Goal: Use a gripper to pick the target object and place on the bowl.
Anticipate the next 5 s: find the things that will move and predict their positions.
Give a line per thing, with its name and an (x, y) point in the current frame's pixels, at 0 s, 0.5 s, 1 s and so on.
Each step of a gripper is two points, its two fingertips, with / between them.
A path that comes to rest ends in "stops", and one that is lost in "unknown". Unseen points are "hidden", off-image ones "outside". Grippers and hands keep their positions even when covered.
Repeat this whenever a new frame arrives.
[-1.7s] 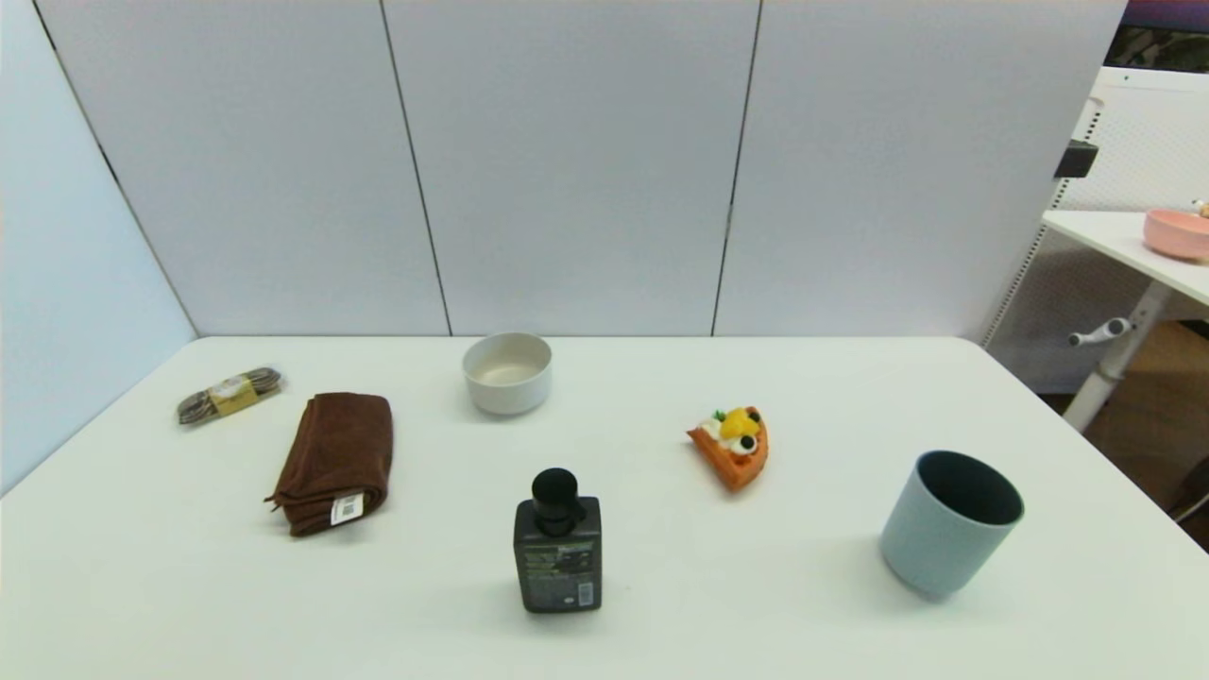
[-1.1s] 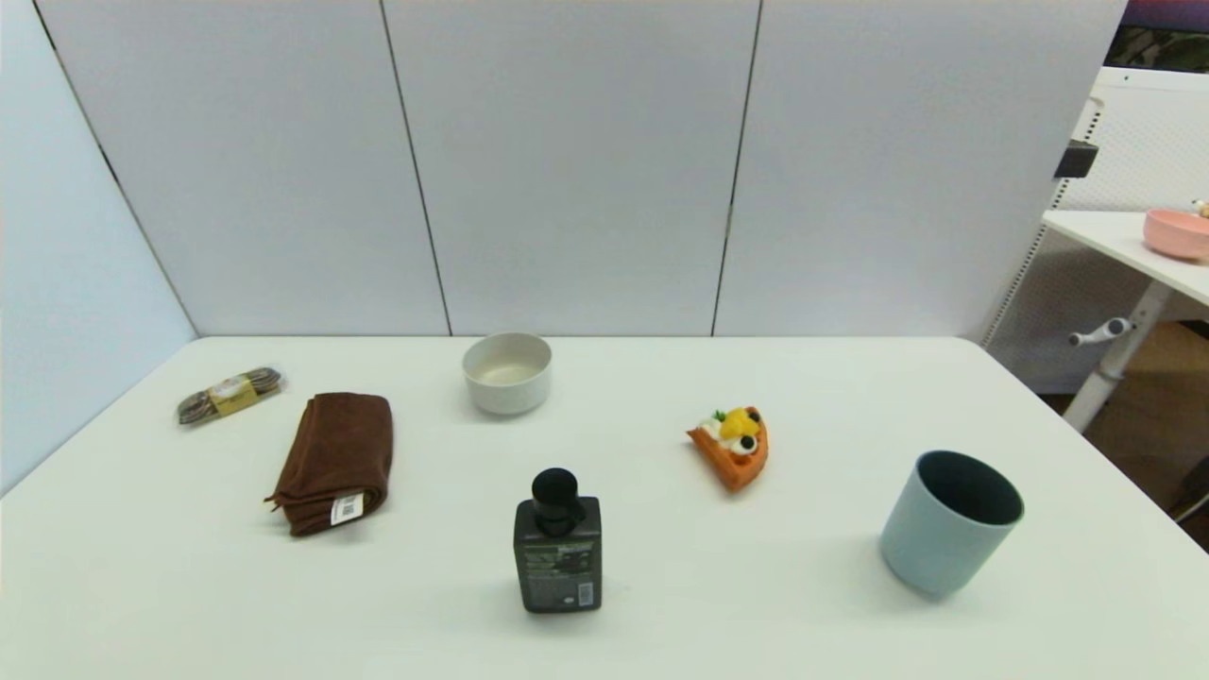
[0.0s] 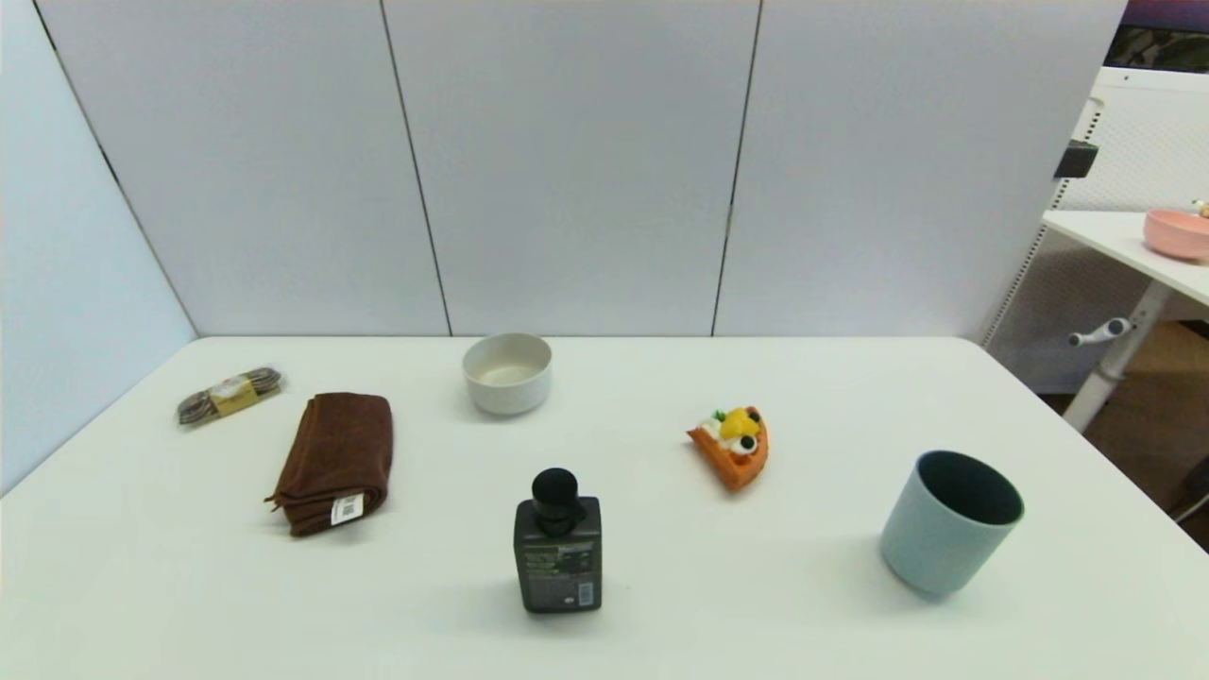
robot's left gripper: outside outside/(64, 91) (166, 244)/(286, 226) (196, 371)/(317, 358) (281, 406)/(379, 386) (294, 439)/(388, 419) (295, 446)/(386, 426) (304, 451)/(393, 432) (307, 464)/(395, 444) (305, 464)/(394, 445) (322, 465)/(380, 453)

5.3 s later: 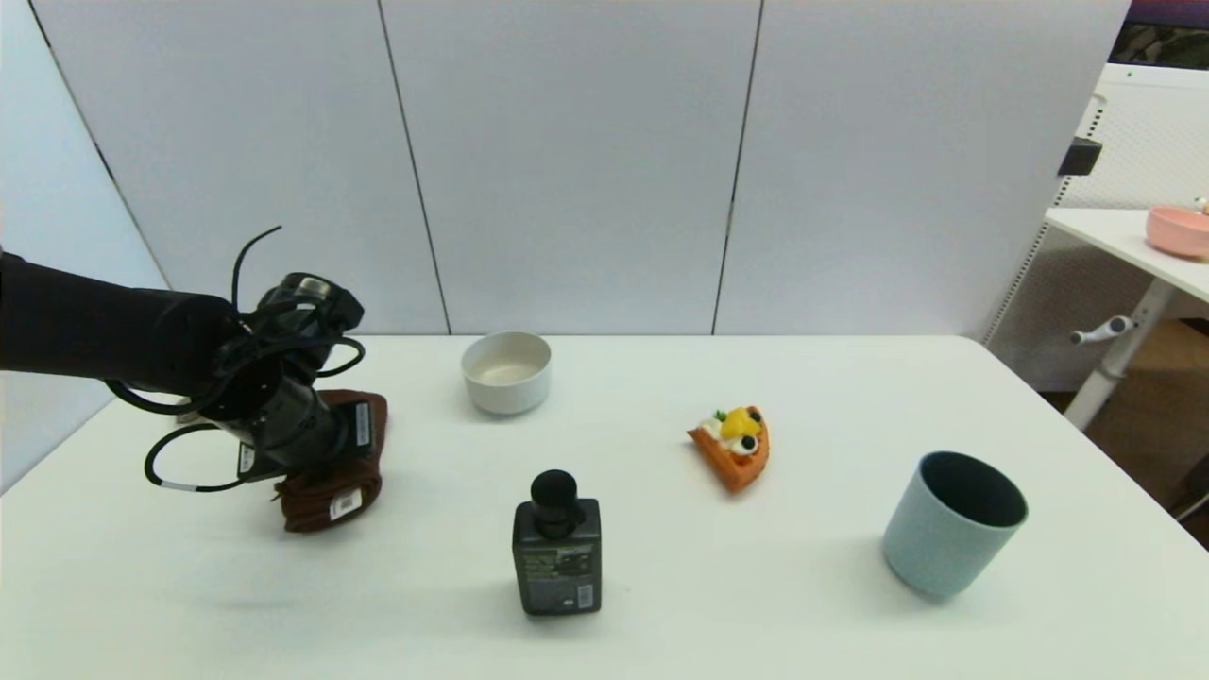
folded brown towel: (334, 457) (349, 377) (407, 300) (476, 278) (497, 294) (501, 302) (502, 306) (506, 321) (510, 332) stops
robot's left gripper: (333, 460)/(369, 453) (359, 385)/(378, 382) (412, 304)/(431, 304) (495, 288)/(511, 288) (513, 307)/(528, 307) (505, 306)/(520, 306) (502, 313)/(527, 313) (487, 312)/(541, 312) (482, 291)/(547, 291) (398, 162)/(490, 171) (27, 88)/(179, 121)

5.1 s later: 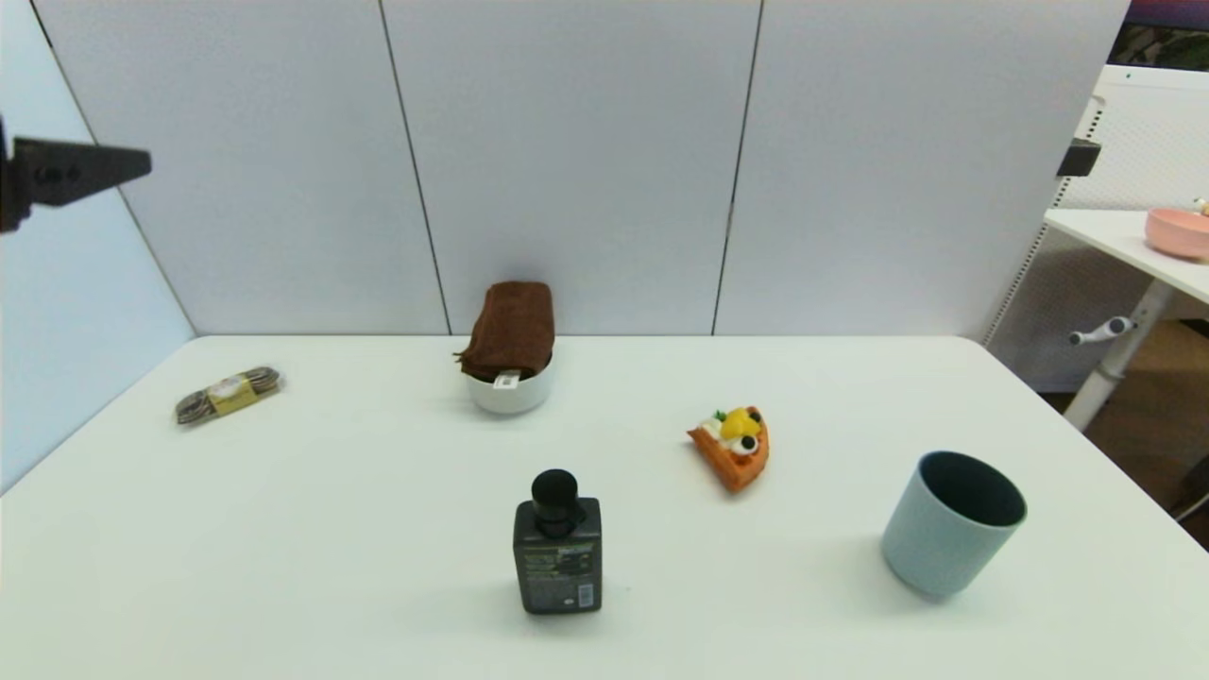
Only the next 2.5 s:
robot's left gripper: outside/(117, 195) outside/(16, 579) outside stops

